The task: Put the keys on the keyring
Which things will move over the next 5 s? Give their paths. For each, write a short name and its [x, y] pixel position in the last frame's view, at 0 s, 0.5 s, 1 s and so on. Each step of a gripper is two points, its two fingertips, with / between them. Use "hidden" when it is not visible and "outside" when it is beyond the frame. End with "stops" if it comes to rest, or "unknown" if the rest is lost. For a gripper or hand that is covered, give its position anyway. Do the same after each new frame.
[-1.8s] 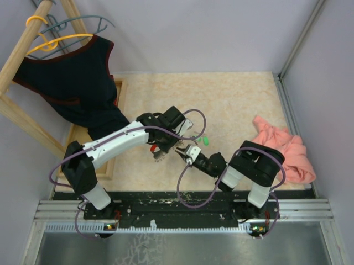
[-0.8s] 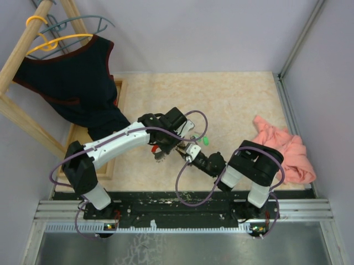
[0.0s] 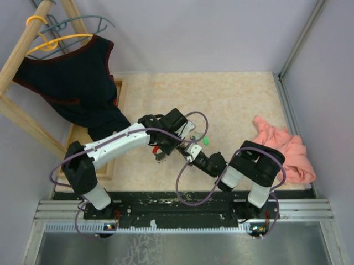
metal keyring holder with red handle: [166, 151] [165, 155] [178, 156] [175, 160] [172, 161] [171, 162] stops
robot's right gripper: [176, 147]/[177, 147] [176, 151]/[176, 151] [177, 148]/[177, 148] [175, 152]/[175, 152] [174, 153]/[174, 152] [174, 154]/[174, 154] [173, 155]/[173, 155] [174, 155]/[174, 155] [173, 156]/[173, 155] [173, 156]/[173, 155] [174, 155]/[175, 151]

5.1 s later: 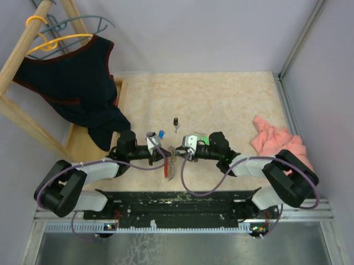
key with green tag: [196, 139] [196, 139] [196, 139] [197, 140] [197, 140] hidden hidden hidden hidden [202, 152] [203, 152]
robot's right gripper: [175, 153]/[176, 149] [187, 141]/[192, 136] [192, 138]/[196, 135] [189, 137]/[193, 134] [191, 135]/[191, 135] [190, 139]/[190, 138] [186, 148]/[187, 148] [187, 142]/[188, 142] [211, 137]/[211, 137] [206, 149]/[206, 149] [200, 148]/[206, 147]

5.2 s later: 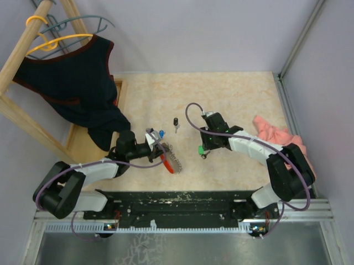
key with green tag: [203, 152] [203, 153] [203, 153] [204, 155] [205, 156] [205, 157] [203, 160] [199, 162] stops
robot's right gripper: [204, 147]/[210, 146] [201, 151]/[206, 148] [198, 147]/[203, 144] [213, 155]/[219, 153] [211, 155]/[216, 153] [205, 156]/[210, 153] [197, 165]/[202, 162] [198, 159]/[203, 157] [199, 153]/[202, 151] [199, 157]/[202, 155] [200, 157]/[201, 156]

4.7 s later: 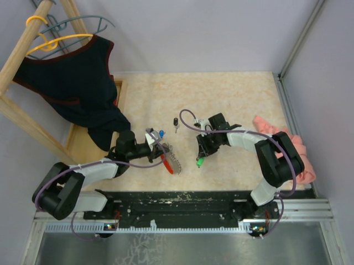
key with green tag: [200, 161] [199, 161] [196, 152] [186, 154] [183, 156] [181, 157] stops
robot's left gripper: [169, 150]/[169, 150] [169, 150]/[169, 150] [170, 152]/[170, 152] [171, 155]/[171, 155] [171, 156]/[171, 156] [172, 154]/[172, 154] [172, 155]/[172, 155] stops
robot's right gripper: [199, 157]/[201, 156] [200, 156]/[201, 156] [194, 150]/[195, 149] [183, 150]/[183, 150] [177, 153]/[177, 153] stops

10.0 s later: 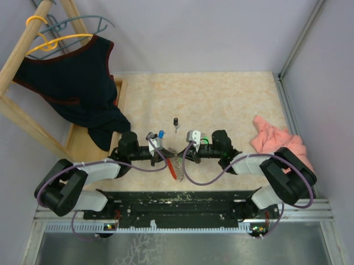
key with green tag: [179, 157] [180, 158] [179, 158] [180, 159] [180, 159] [181, 160] [185, 159] [190, 160] [183, 158] [181, 158] [180, 158]
robot's right gripper: [177, 155]/[177, 155] [178, 155]/[178, 154] [178, 155]/[178, 154] [177, 155]/[177, 154] [177, 156]/[177, 155] [178, 158]/[178, 157] [181, 156]/[181, 156] [189, 159]/[189, 158] [180, 158]/[180, 157] [178, 157]/[178, 156] [178, 155]/[178, 155]

